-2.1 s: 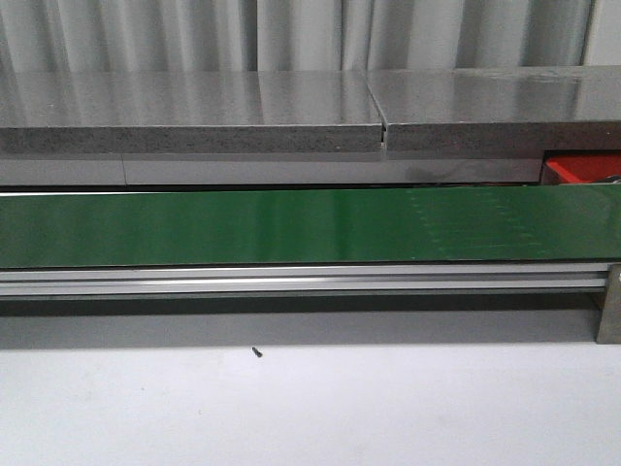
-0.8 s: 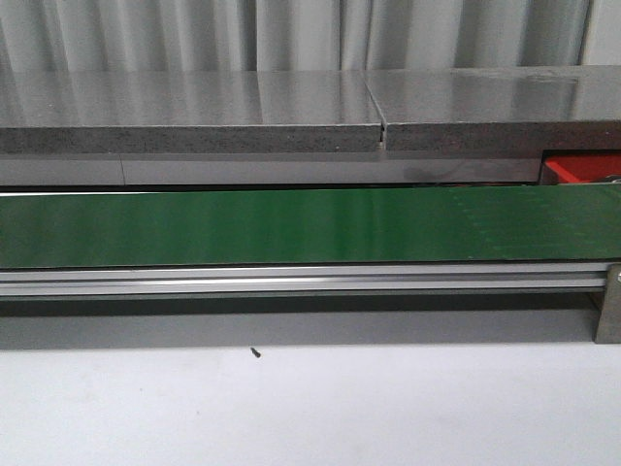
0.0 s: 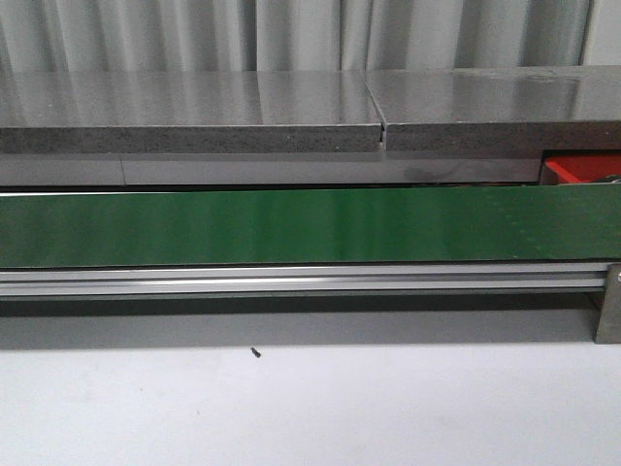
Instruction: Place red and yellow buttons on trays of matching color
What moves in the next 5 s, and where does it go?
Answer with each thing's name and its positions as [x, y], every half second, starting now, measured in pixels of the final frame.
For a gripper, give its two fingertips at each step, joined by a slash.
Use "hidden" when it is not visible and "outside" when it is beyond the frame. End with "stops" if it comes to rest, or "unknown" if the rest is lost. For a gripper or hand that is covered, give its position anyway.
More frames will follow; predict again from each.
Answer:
yellow push button: hidden hidden hidden hidden hidden [0, 195] [10, 195] [29, 194] [52, 194] [79, 194] [102, 193]

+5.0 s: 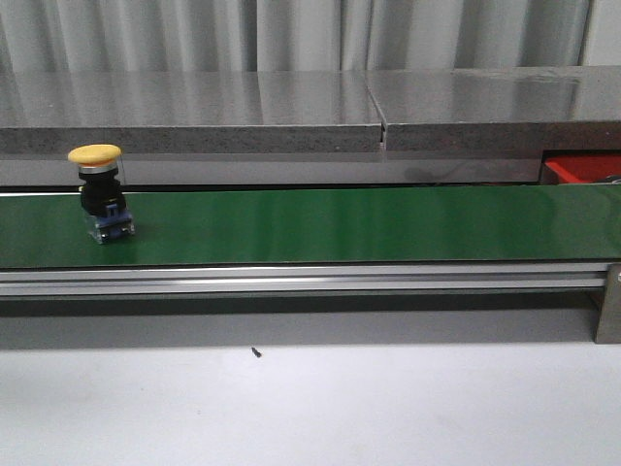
yellow push button: [102, 193] [131, 193] [157, 193] [180, 192] [207, 192] [234, 191] [256, 191] [267, 167] [320, 120] [473, 99] [619, 96]
red push button: hidden hidden hidden hidden [0, 189] [1, 188] [22, 188] [45, 187] [71, 187] [94, 186] [118, 186]
robot's right gripper: outside outside outside outside [430, 45]/[487, 37] [311, 91]/[365, 83] [251, 158]/[299, 146] [243, 159]/[277, 151] [284, 69]/[320, 65] [460, 64]/[498, 60] outside

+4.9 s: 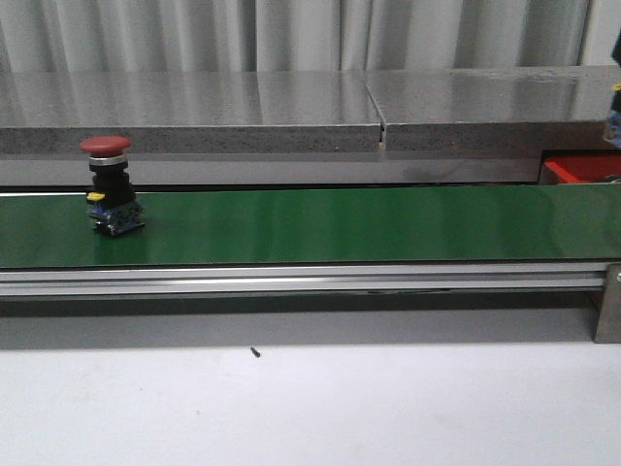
red push button: [113, 186] [141, 186] [166, 185] [189, 184] [215, 184] [244, 183] [266, 183] [292, 183] [320, 182] [346, 182] [357, 161]
robot's right gripper: outside outside outside outside outside outside outside [505, 43]/[565, 46] [394, 79]/[447, 78] [333, 154]/[375, 148] [331, 148]/[359, 143]

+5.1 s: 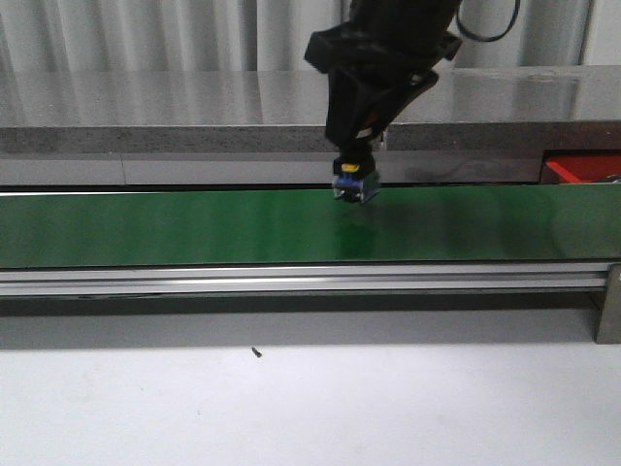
red push button: [358, 155] [541, 89] [598, 117] [619, 145] [619, 173] [619, 179] stops
robot's right gripper: [346, 127]/[374, 122] [535, 70]/[566, 67] outside [610, 145]/outside [610, 160]/outside [601, 160]/outside [612, 114]/outside outside outside outside outside

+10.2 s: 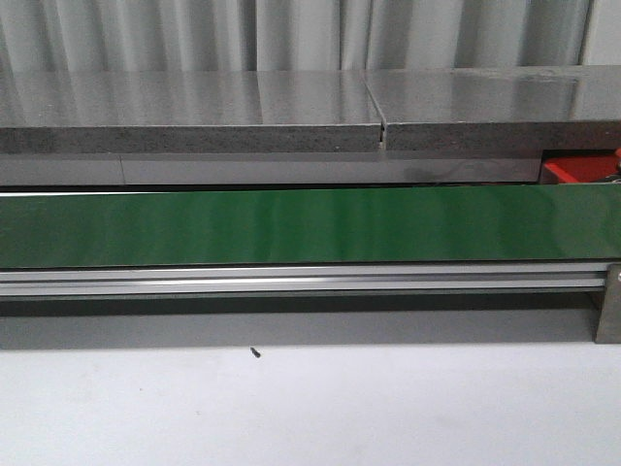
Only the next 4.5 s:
yellow push button: hidden hidden hidden hidden hidden [0, 188] [8, 188] [26, 188] [53, 187] [76, 187]

